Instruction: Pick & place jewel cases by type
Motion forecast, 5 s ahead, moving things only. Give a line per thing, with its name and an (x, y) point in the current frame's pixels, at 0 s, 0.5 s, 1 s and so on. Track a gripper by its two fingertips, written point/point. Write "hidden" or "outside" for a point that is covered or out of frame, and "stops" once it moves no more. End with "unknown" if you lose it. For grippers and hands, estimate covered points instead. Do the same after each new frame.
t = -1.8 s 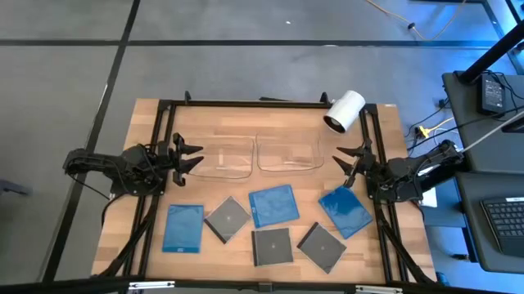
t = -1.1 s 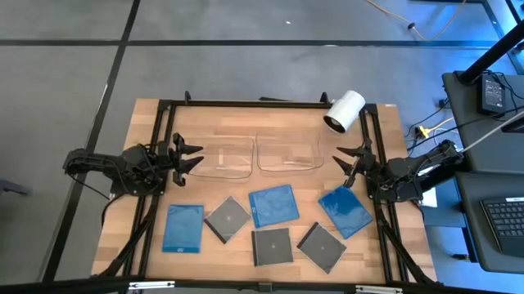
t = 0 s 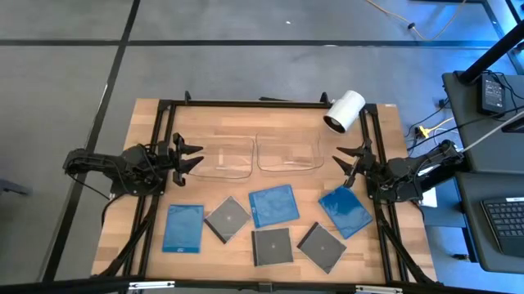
robot's left gripper: (203, 148)/(204, 157) (203, 148)/(204, 157) (203, 148)/(204, 157) (203, 148)/(203, 156) (204, 148)/(205, 156) (211, 150)/(212, 159) (232, 158)/(232, 168) (270, 176)/(268, 186) (284, 187)/(281, 196) (261, 193)/(258, 202) (255, 204)/(250, 211)
robot's right gripper: (332, 156)/(336, 148) (332, 156)/(336, 148) (331, 158)/(334, 150) (331, 158)/(334, 150) (331, 158)/(334, 150) (331, 158)/(334, 151) (334, 150)/(338, 144) (333, 151)/(336, 145) (335, 151)/(338, 144) (313, 181)/(315, 173) (302, 203)/(302, 194)

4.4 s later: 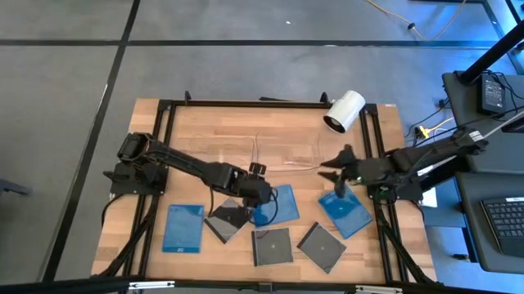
blue plastic disc case: (273, 205) (273, 205) (273, 205) (273, 205) (274, 204) (274, 203) (274, 204) (274, 205) (274, 205) (272, 200) (258, 185)
robot's left gripper: (264, 189)/(261, 198) (255, 204)/(250, 212) (256, 199)/(251, 206) (256, 200)/(250, 207) (261, 199)/(254, 204) (262, 196)/(256, 200) (265, 201)/(260, 205) (266, 202)/(261, 206) (265, 204)/(262, 208) (263, 201)/(262, 202) (249, 185)/(249, 188)
robot's right gripper: (317, 174)/(319, 166) (304, 200)/(305, 191) (300, 207)/(300, 198) (299, 208)/(299, 199) stops

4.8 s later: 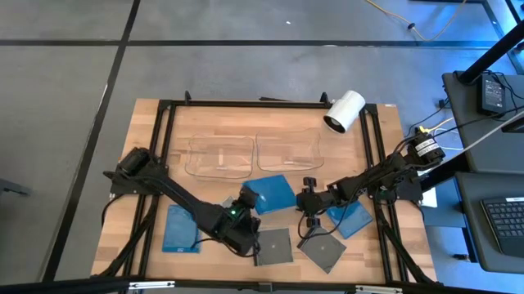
blue plastic disc case: (269, 194) (241, 172) (222, 159) (219, 161) (223, 161) (228, 160) (225, 162) (224, 163) (225, 163) (225, 163) (226, 157)
robot's left gripper: (258, 195)/(257, 197) (224, 167)/(224, 169) (206, 162)/(207, 164) (207, 164)/(207, 166) (212, 161)/(212, 164) (216, 157)/(216, 160) (216, 155)/(216, 162) (216, 155)/(217, 163) (218, 158)/(218, 165) (219, 162)/(219, 164) (211, 148)/(212, 150)
robot's right gripper: (296, 209)/(296, 201) (295, 209)/(295, 200) (291, 206)/(291, 197) (286, 199)/(286, 191) stops

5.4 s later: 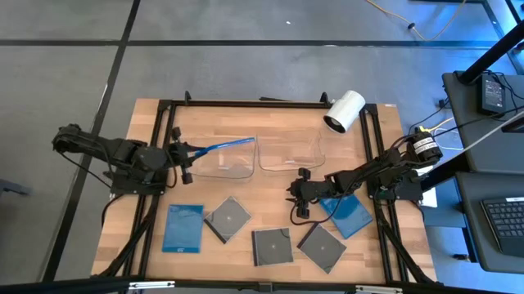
robot's left gripper: (207, 149)/(207, 151) (211, 151)/(211, 153) (209, 152)/(210, 155) (209, 151)/(210, 155) (209, 147)/(211, 155) (213, 151)/(214, 158) (227, 172)/(227, 180) (234, 193)/(233, 202) (220, 207)/(221, 215) (212, 216)/(213, 224) (215, 216)/(216, 224)
robot's right gripper: (285, 199)/(286, 191) (285, 199)/(285, 191) (285, 199)/(285, 191) (285, 199)/(285, 191) (285, 200)/(286, 191) (285, 199)/(286, 191) (285, 199)/(286, 191) (281, 201)/(281, 192) (271, 214)/(270, 204) (258, 224)/(256, 214) (256, 218)/(254, 208)

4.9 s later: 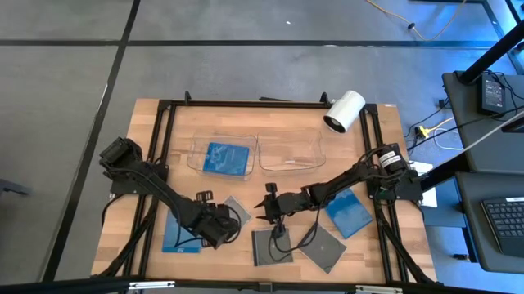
grey CD jewel case: (228, 219) (228, 219) (228, 219) (228, 219) (228, 219) (232, 219) (238, 217) stops
robot's left gripper: (215, 215)/(216, 223) (214, 214)/(216, 227) (210, 220)/(213, 233) (204, 212)/(207, 225) (206, 211)/(208, 223) (211, 212)/(213, 225) (217, 208)/(219, 221) (219, 207)/(221, 219) (219, 207)/(222, 219) (219, 207)/(223, 219) (224, 210)/(229, 221)
robot's right gripper: (256, 218)/(254, 208) (257, 217)/(255, 208) (257, 217)/(255, 208) (257, 217)/(255, 208) (257, 217)/(255, 208) (257, 216)/(256, 207) (264, 214)/(263, 205) (265, 218)/(263, 209) (269, 219)/(267, 210) (272, 220)/(269, 212) (272, 222)/(270, 214)

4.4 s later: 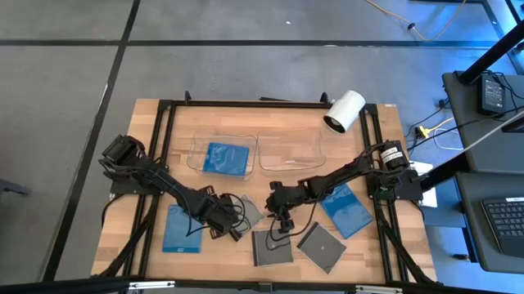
robot's left gripper: (218, 208)/(222, 220) (224, 210)/(229, 221) (225, 208)/(229, 220) (215, 211)/(218, 224) (217, 211)/(218, 223) (227, 216)/(228, 225) stops

